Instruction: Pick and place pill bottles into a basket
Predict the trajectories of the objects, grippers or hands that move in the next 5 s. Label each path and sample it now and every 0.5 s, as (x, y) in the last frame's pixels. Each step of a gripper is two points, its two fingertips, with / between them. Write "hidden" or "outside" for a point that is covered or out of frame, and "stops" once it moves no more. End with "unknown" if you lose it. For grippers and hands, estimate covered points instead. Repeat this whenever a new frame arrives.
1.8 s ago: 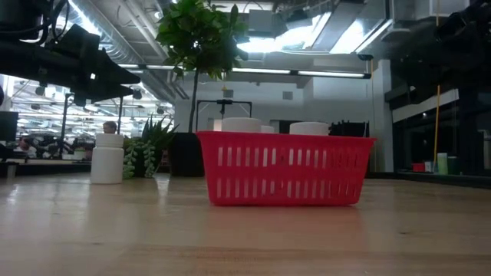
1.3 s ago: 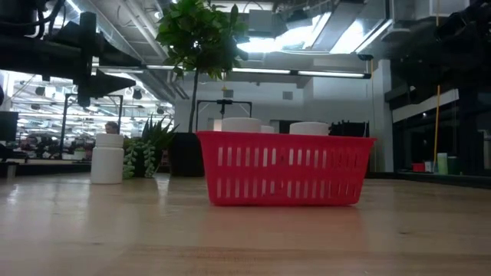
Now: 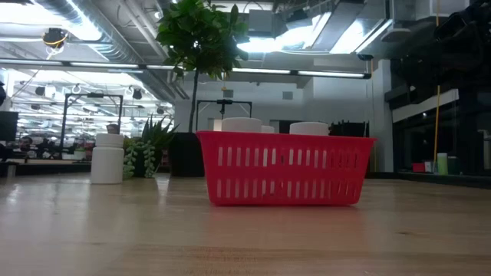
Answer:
white pill bottle: (107, 159) (107, 159) (107, 159) (107, 159) (107, 159) (115, 142) (129, 115) (154, 86) (197, 56) (209, 63) (213, 80)
robot's left gripper: outside (142, 68)/(142, 57) (110, 110)/(104, 97) (117, 136)/(108, 124) (120, 161)/(112, 153) (120, 166)/(115, 163) (126, 150)/(121, 144) (159, 94)/(148, 82) (206, 57)/(199, 38) (236, 79)/(231, 60) (230, 92)/(225, 77)

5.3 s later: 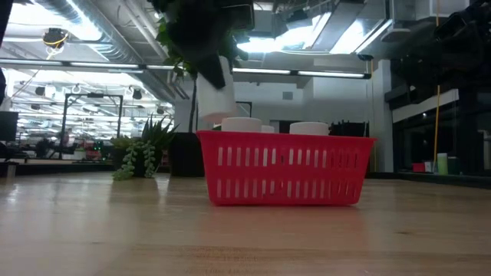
white pill bottle: (216, 90) (218, 107) (220, 133) (223, 151) (225, 157) stops
red plastic basket: (285, 169) (279, 168) (275, 168) stops
white pill bottle: (241, 159) (236, 159) (233, 159) (236, 158) (249, 159) stops
white pill bottle: (308, 162) (301, 161) stops
robot's left gripper: (228, 100)/(222, 87) (227, 127)/(221, 117) (231, 139)/(225, 128) (232, 154)/(226, 145) (234, 154)/(226, 139) (236, 105)/(226, 82) outside outside outside outside outside

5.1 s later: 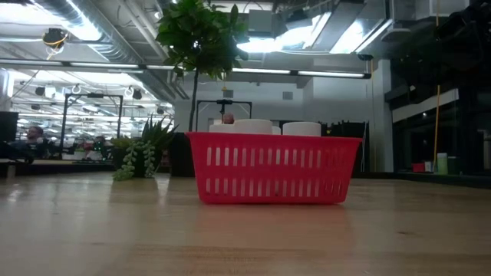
white pill bottle: hidden hidden hidden hidden hidden (41, 15) (186, 18) (215, 61) (211, 82) (210, 113) (216, 124)
robot's left gripper: outside outside outside outside outside (46, 38)/outside (188, 29)/outside (218, 73)/(208, 50) (215, 95)/(204, 76) (212, 125)/(200, 112) (222, 128)/(211, 116)

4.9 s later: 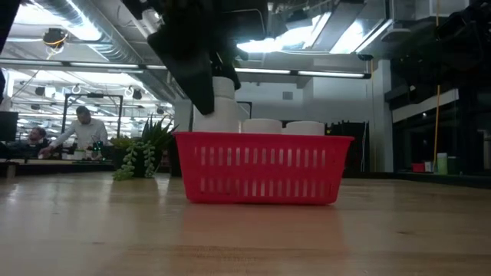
white pill bottle: (216, 120) (217, 142) (214, 157) stops
robot's left gripper: (220, 127)/(209, 114) (222, 152)/(211, 142) (214, 152)/(196, 128) (218, 68)/(207, 32) outside outside (126, 39)/(99, 10) (133, 53)/(112, 34) (139, 66)/(125, 52) stops

